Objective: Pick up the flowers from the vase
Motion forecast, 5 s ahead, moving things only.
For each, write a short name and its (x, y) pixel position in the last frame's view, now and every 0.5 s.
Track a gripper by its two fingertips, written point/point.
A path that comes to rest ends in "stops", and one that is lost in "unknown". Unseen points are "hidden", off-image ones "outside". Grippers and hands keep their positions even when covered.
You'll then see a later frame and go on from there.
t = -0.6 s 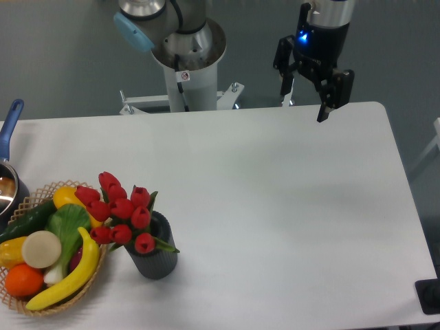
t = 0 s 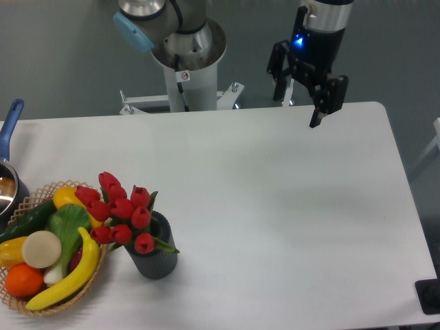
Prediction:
gripper: (313, 124)/(279, 99) (305, 132)/(265, 110) (293, 154)/(249, 135) (268, 177)/(224, 155) (238, 189)/(198, 164) (208, 194)/(178, 165) (181, 203)/(153, 171) (181, 221)/(154, 188) (172, 229)/(146, 195) (159, 234)/(135, 199) (148, 237)/(126, 201)

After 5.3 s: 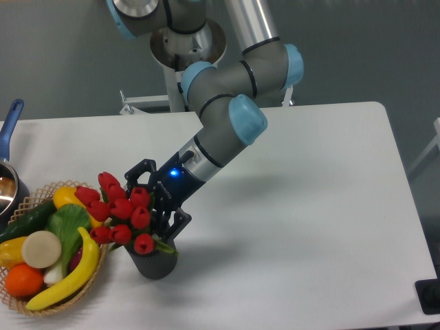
red tulip bouquet: (124, 217) (120, 217) (117, 217) (119, 215) (125, 207) (122, 188) (109, 166) (93, 138) (137, 131) (220, 131) (262, 145)
gripper: (143, 240)/(121, 203) (137, 238)/(119, 209) (133, 234)/(122, 216) (132, 232)/(123, 217) (139, 228)/(129, 213) (135, 211)/(122, 196) (124, 194)/(109, 178) (104, 172)/(88, 154) (144, 167)/(125, 150) (234, 166)/(213, 154) (293, 177)/(271, 170)

